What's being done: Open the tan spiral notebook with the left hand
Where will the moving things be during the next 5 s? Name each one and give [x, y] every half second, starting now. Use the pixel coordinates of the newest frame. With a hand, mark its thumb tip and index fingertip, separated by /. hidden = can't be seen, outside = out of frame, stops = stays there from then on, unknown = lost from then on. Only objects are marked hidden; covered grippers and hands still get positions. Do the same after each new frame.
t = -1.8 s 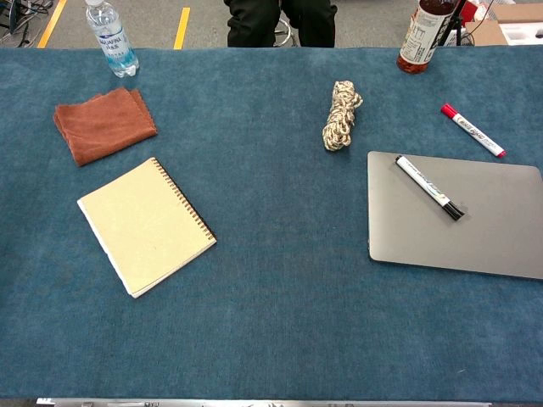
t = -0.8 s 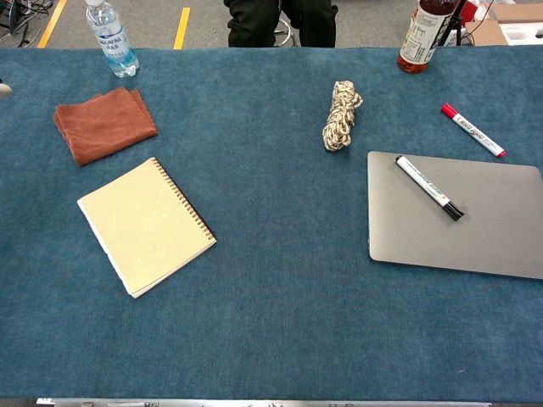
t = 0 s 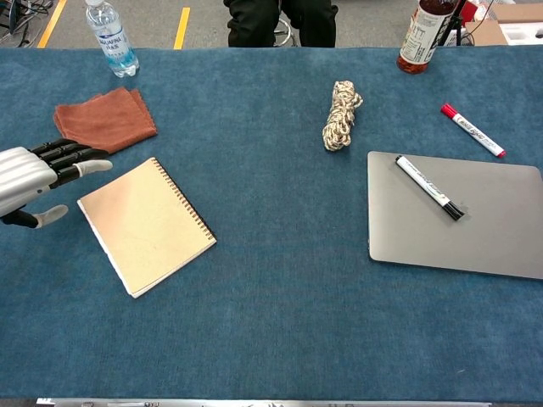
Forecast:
tan spiral notebook: [146, 226] [146, 226] [146, 226] [155, 224] [168, 223] [168, 223] [168, 223] [168, 223] [168, 223] [165, 222] [153, 218]
left robot hand: [67, 208]/[112, 165] [79, 213]/[124, 176] [79, 214]/[124, 177] [97, 203]/[142, 168] [102, 178]/[143, 139] [116, 188]/[155, 168] [173, 220]/[200, 202] [216, 239]/[233, 224] [231, 251]/[244, 234] [222, 259]/[235, 239] [203, 258]/[215, 237]

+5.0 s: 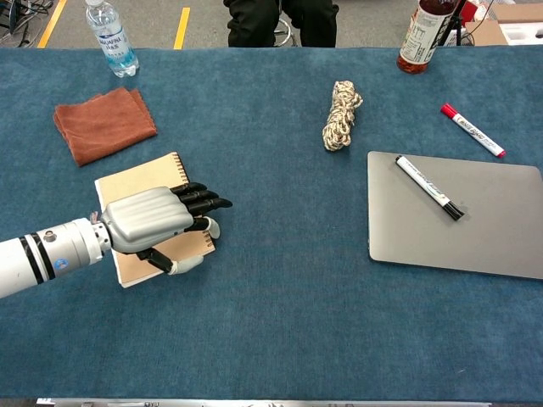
tan spiral notebook: [153, 218] [134, 216] [122, 215] [122, 215] [122, 215] [122, 215] [122, 215] [122, 215] [124, 214] [134, 212] [154, 208]
left robot hand: [203, 258]/[215, 237] [174, 255]/[190, 233] [140, 236]/[169, 215] [99, 206]/[141, 188] [68, 201]/[111, 176] [66, 215]/[113, 182] [68, 221]/[117, 188] [71, 223]/[119, 190] [77, 224]/[125, 191] [91, 223]/[138, 192] [111, 222]/[153, 191]

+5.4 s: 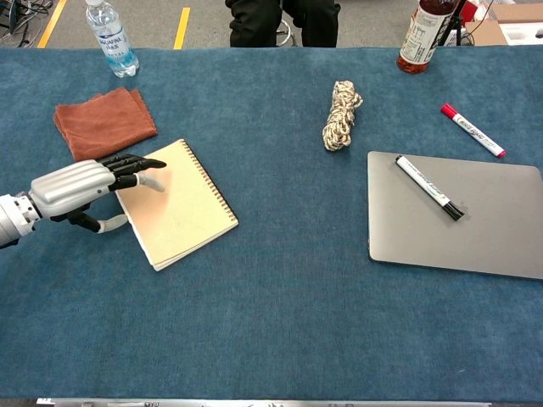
tan spiral notebook: [172, 203] [184, 200] [185, 200] [168, 202] [137, 200] [122, 201] [127, 210] [131, 226] [140, 242] [145, 246] [148, 248]
left robot hand: [128, 217]/[164, 190] [150, 213]/[173, 201] [159, 211]/[170, 209] [132, 205]/[135, 205] [94, 195]/[95, 197] [91, 188]/[92, 191] [138, 194]/[139, 198] [186, 218]/[196, 219] [222, 244]/[256, 220] [230, 246]/[278, 191] [205, 247]/[248, 193]

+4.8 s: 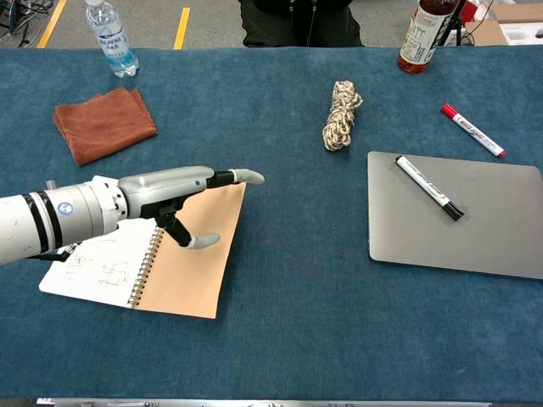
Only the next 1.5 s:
left robot hand: [219, 237]/[264, 180] [188, 251]/[228, 200] [155, 214]/[189, 158] [58, 156]/[79, 86]

